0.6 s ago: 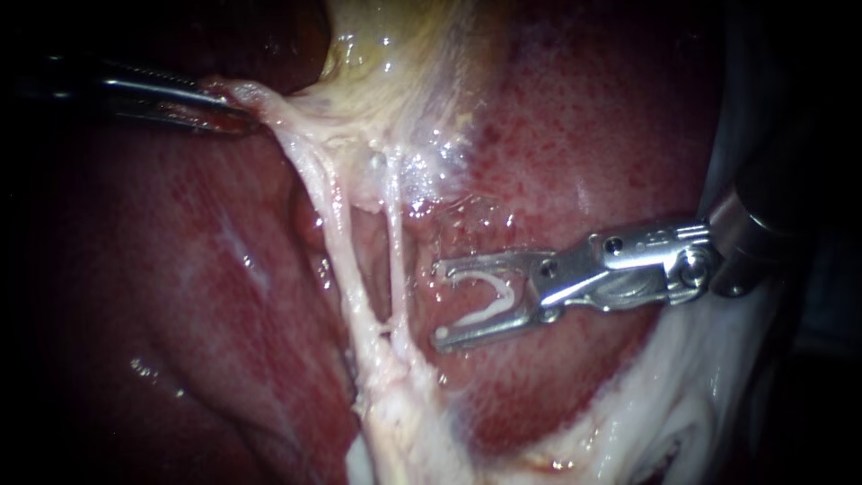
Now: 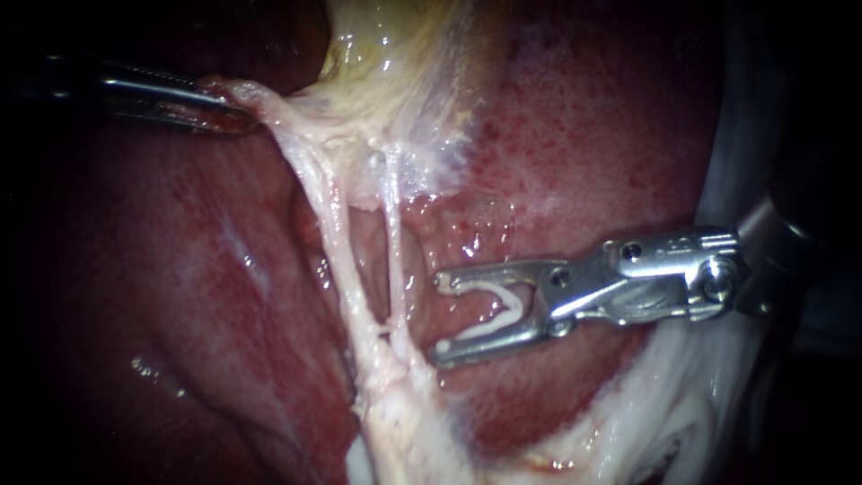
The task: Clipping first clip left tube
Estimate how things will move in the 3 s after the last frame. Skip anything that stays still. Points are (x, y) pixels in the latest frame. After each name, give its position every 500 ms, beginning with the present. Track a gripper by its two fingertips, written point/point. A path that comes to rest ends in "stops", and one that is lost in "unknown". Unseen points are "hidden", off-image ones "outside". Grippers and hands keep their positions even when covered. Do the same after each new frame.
white surgical clip: (482, 315) (455, 323) (428, 330) (397, 352) (366, 378) (345, 401) (344, 393)
thick pale tissue tube: (342, 256) (342, 256) (342, 256) (339, 258) (335, 260) stops
right gripper: (436, 282)/(431, 357) (414, 290)/(405, 364) (391, 299)/(378, 371) (357, 320)/(346, 393) (319, 346)/(312, 420) (294, 371)/(290, 447) (292, 378)/(290, 417)

